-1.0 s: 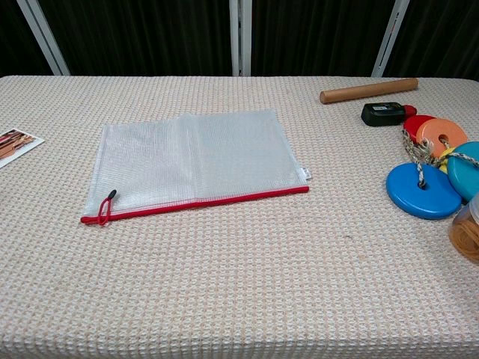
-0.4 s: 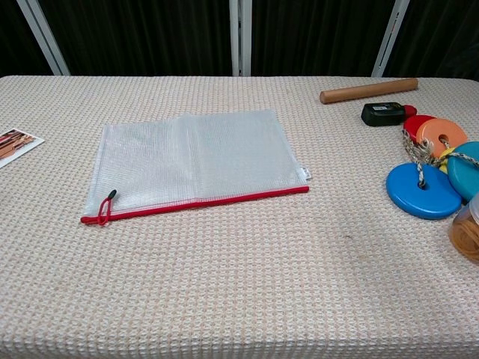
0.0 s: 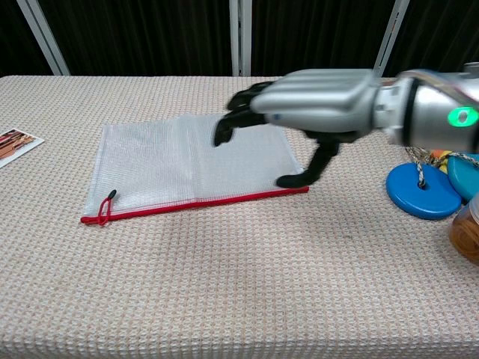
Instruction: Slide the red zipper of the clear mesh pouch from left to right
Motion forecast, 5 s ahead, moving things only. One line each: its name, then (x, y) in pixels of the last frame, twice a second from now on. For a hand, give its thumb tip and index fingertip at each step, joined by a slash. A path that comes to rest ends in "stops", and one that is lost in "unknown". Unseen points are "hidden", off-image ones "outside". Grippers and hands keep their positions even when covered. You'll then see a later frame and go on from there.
clear mesh pouch with red zipper: (192, 163) (192, 163) (192, 163) (192, 163) (193, 161) (202, 150) (219, 139) (219, 139) (220, 139) (218, 139) (208, 143)
left robot hand: outside outside outside outside outside outside (97, 146)/(114, 94) (118, 126)/(122, 100) (120, 119)/(116, 105) (119, 119)/(114, 106) (107, 116)/(102, 102)
right robot hand: (277, 182)/(216, 144) (147, 203)/(97, 183) (119, 215)/(81, 201) (112, 212)/(100, 207) (106, 198)/(102, 196) (107, 138)/(103, 136) (128, 75)/(123, 70) (130, 71)/(124, 67) (130, 75)/(125, 71) (141, 87)/(136, 82) (163, 103)/(158, 98)

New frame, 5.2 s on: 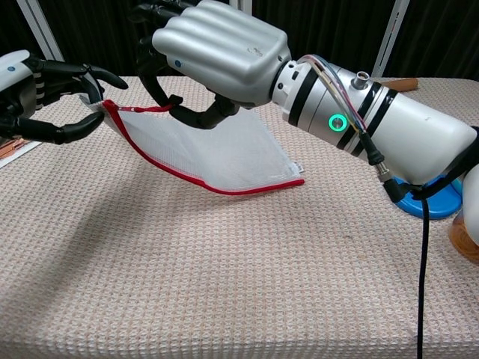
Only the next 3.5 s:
clear mesh pouch with red zipper: (204, 145) (204, 134) (194, 127) (187, 124) (184, 125) (198, 136) (238, 154) (238, 154)
left robot hand: (103, 114)/(97, 101) (100, 100)/(94, 86) (86, 91)/(78, 77) (69, 98)/(62, 83) (63, 114)/(57, 100) (62, 137)/(60, 113) (50, 178)/(62, 108) outside
right robot hand: (171, 110)/(166, 105) (157, 111)/(151, 105) (199, 118)/(193, 113) (284, 121)/(279, 116) (348, 131)/(343, 125) (373, 147)/(359, 126) (408, 165)/(357, 82) outside

